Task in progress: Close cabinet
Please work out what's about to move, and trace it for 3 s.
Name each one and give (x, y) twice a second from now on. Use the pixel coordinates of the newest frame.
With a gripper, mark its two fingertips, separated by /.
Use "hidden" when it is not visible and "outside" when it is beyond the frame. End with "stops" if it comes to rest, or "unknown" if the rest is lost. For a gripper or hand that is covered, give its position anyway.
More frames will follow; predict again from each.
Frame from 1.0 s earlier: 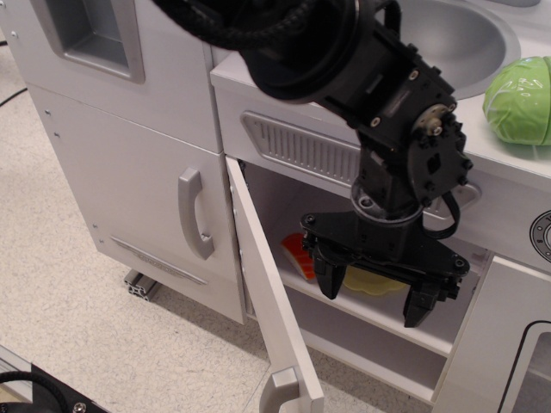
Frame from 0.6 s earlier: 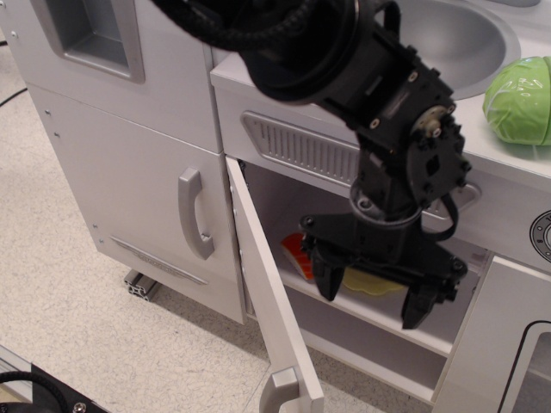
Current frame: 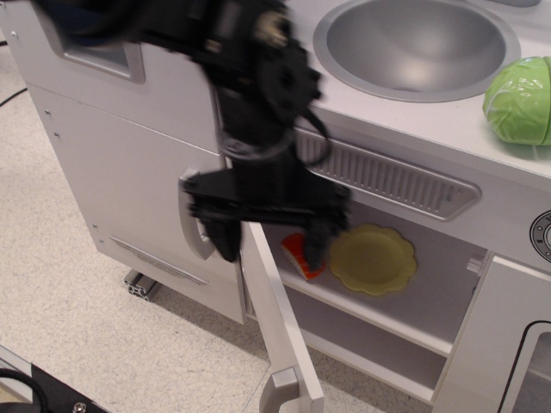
white cabinet door: (272, 323) (272, 323) (274, 323) (287, 316) (331, 293) (346, 270) (350, 260)
black gripper: (231, 261)/(314, 268) (183, 299)/(257, 306) (181, 336)/(248, 342) (202, 346)/(268, 348) (275, 336)/(341, 336) (299, 333)/(363, 330) (295, 339)/(362, 337)

